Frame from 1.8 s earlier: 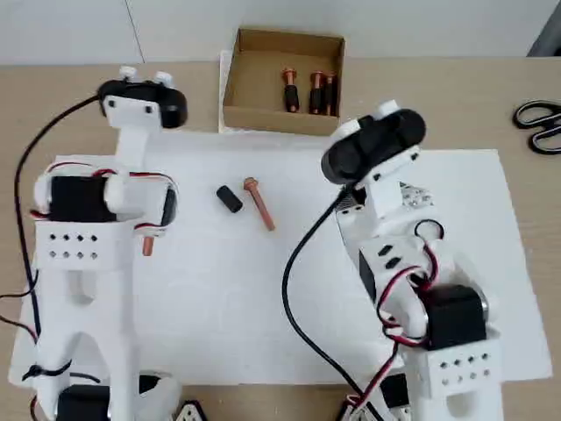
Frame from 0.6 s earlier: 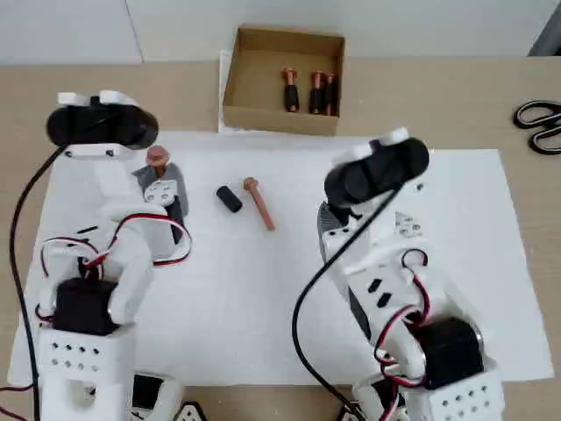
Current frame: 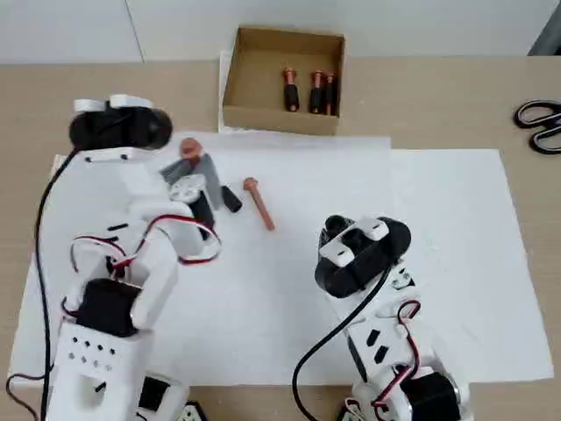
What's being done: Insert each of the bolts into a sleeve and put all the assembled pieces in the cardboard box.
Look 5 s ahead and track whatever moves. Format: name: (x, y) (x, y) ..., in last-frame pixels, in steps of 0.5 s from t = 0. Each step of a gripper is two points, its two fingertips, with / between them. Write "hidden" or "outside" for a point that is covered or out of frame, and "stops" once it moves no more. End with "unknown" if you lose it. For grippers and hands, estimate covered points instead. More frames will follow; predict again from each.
copper bolt: (193, 168) (255, 184) (286, 192) (288, 197) (290, 201) (299, 215) (303, 231) (316, 231) (340, 209) (364, 187) (343, 65)
black sleeve: (337, 229) (333, 225) (329, 230) (322, 234) (316, 237) (313, 240) hidden hidden hidden (368, 193) (344, 69)
left gripper: (188, 160)/(206, 155) (250, 177)/(270, 173) (280, 182)/(302, 181) (283, 187)/(304, 185) (285, 191)/(305, 190) (293, 202)/(313, 207) (297, 208)/(315, 228) (271, 221)/(288, 245) (200, 242)/(218, 257) (128, 262)/(149, 269) (82, 278)/(103, 280)
right gripper: (323, 231)/(348, 224) (319, 226)/(345, 221) (316, 231)/(340, 225) (310, 236)/(333, 228) (304, 242)/(327, 232) (302, 244)/(324, 233) (302, 243)/(324, 233) (310, 233)/(333, 225) (330, 209)/(355, 204) (351, 185)/(376, 182) (330, 67)/(356, 62)

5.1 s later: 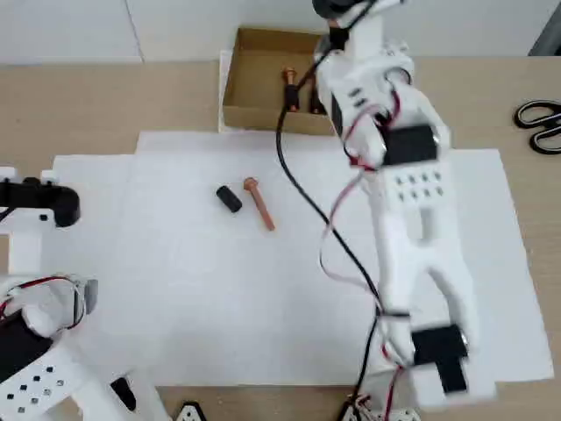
copper bolt: (337, 35) hidden hidden hidden (303, 97) stops
black sleeve: (338, 38) (308, 64) hidden hidden (303, 96) stops
copper bolt with black sleeve: (291, 90) (291, 90) (290, 91) (275, 91) (280, 92) (290, 91) stops
left gripper: (74, 281)/(95, 282) (77, 289)/(98, 291) (78, 289)/(99, 292) (78, 289)/(99, 291) (73, 287)/(94, 288) (58, 288)/(77, 286) (43, 271)/(54, 266) (48, 274)/(58, 270) (53, 277)/(61, 273) stops
right gripper: (324, 39)/(350, 33) (299, 69)/(316, 65) (295, 92)/(311, 89) (296, 88)/(323, 84) (306, 81)/(339, 76) (302, 116)/(341, 106) (287, 137)/(325, 123) (255, 167)/(290, 152) (224, 196)/(254, 181) (216, 208)/(244, 191) (214, 211)/(241, 194)

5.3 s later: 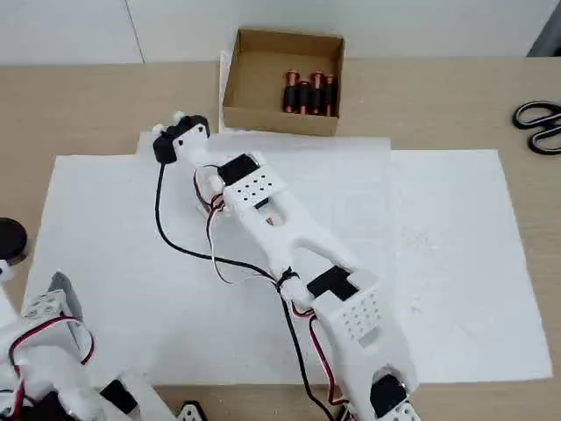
black sleeve: hidden hidden hidden hidden (238, 199) (279, 186) (322, 193) (331, 223) (337, 254) (349, 279) (350, 280)
left gripper: (53, 277)/(61, 273) (53, 277)/(61, 273) (53, 277)/(61, 273) (53, 277)/(61, 273) (53, 277)/(61, 273) (53, 277)/(61, 273) (39, 266)/(61, 259) (53, 247)/(95, 238) (67, 260)/(114, 247) (70, 262)/(118, 250) (72, 264)/(120, 252)
right gripper: (215, 211)/(242, 195) (218, 209)/(239, 196) (221, 206)/(237, 196) (223, 204)/(237, 196) (228, 203)/(242, 195) (271, 189)/(287, 183) (312, 193)/(330, 188) (320, 220)/(340, 215) (319, 224)/(339, 218) (325, 227)/(349, 220) (344, 228)/(375, 223)

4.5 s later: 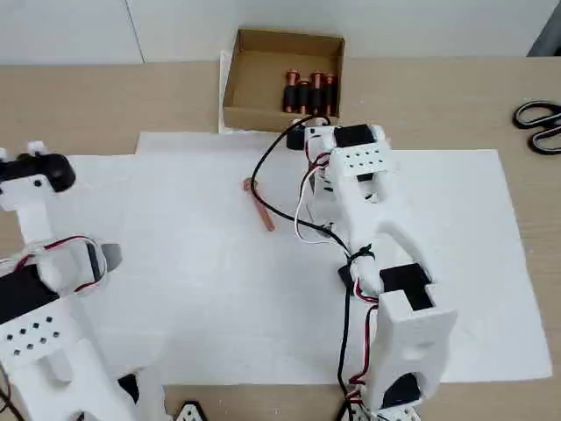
black sleeve: (349, 279) (350, 280) (351, 280) (351, 280) (351, 280) (351, 280) (353, 281) (375, 257) (394, 228) stops
left gripper: (70, 262)/(118, 250) (72, 264)/(120, 252) (74, 266)/(122, 255) (75, 267)/(123, 256) (75, 267)/(123, 256) (75, 267)/(123, 256) (75, 267)/(123, 256) (87, 244)/(136, 236) (133, 193)/(183, 192) (201, 181)/(244, 177) (222, 199)/(262, 187)
right gripper: (325, 227)/(349, 220) (344, 228)/(375, 223) (352, 265)/(387, 258) (345, 288)/(381, 278) (336, 287)/(370, 275) (336, 285)/(366, 272) (342, 283)/(364, 273) (364, 260)/(385, 254) (383, 231)/(405, 228) stops

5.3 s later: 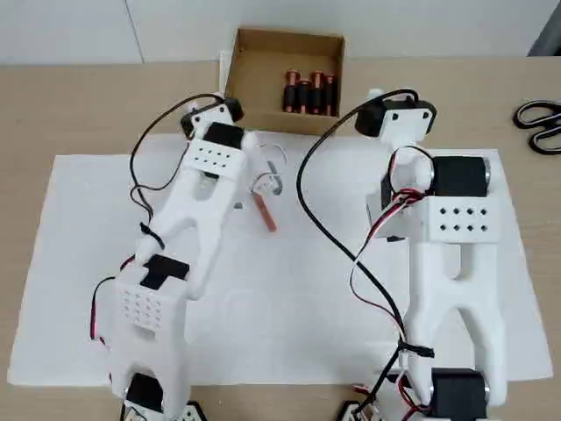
copper bolt: (260, 205) (260, 205) (255, 209) (251, 207) (245, 183) (238, 180) (251, 159) (246, 136) (237, 145) (259, 172) (281, 185)
black sleeve: (394, 228) (394, 228) (394, 228) (394, 228) (394, 228) hidden (365, 241) (361, 233) (358, 225) (330, 234) (312, 241)
left gripper: (238, 207)/(278, 193) (240, 211)/(279, 197) (242, 211)/(266, 203) (243, 205)/(255, 202) (239, 177)/(251, 177) (235, 169)/(248, 173) (245, 147)/(260, 149) (238, 130)/(256, 131) (229, 140)/(248, 141) (252, 165)/(271, 166) (275, 179)/(293, 181)
right gripper: (383, 231)/(405, 228) (383, 231)/(405, 228) (383, 231)/(405, 228) (383, 231)/(405, 228) (381, 229)/(403, 227) (372, 225)/(394, 223) (358, 236)/(381, 232) (348, 231)/(373, 228) (343, 222)/(370, 221) (315, 232)/(342, 229) (297, 240)/(323, 234)

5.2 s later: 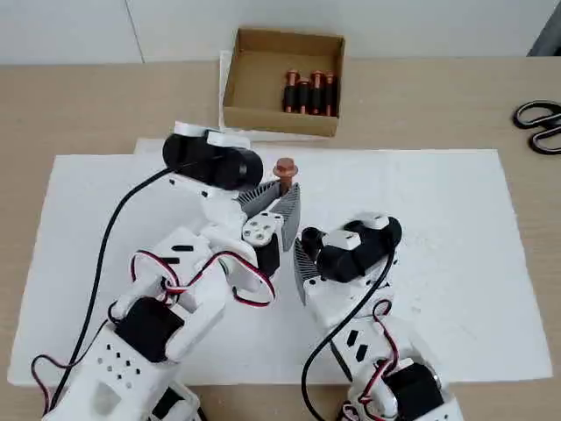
copper bolt: (285, 188) (288, 188) (296, 197) (297, 203) (296, 213) (303, 217) (303, 242) (326, 177) (354, 89) (320, 51) (302, 75)
black sleeve: (312, 241) (306, 245) (306, 248) (306, 249) (305, 250) (306, 249) (304, 251) (327, 182) (355, 95) (320, 55) (302, 76)
left gripper: (280, 182)/(297, 184) (283, 180)/(301, 182) (290, 189)/(308, 192) (291, 195)/(309, 198) (288, 208)/(307, 212) (283, 215)/(309, 224) (268, 213)/(299, 223) (198, 224)/(236, 232) (116, 238)/(159, 243) (100, 244)/(145, 248) (100, 245)/(146, 249)
right gripper: (297, 240)/(323, 234) (292, 249)/(317, 239) (292, 253)/(317, 242) (292, 254)/(317, 243) (290, 254)/(316, 244) (292, 254)/(317, 243) (290, 255)/(317, 244) (310, 180)/(340, 174) (335, 87)/(369, 86) (304, 52)/(332, 51) (291, 75)/(313, 75)

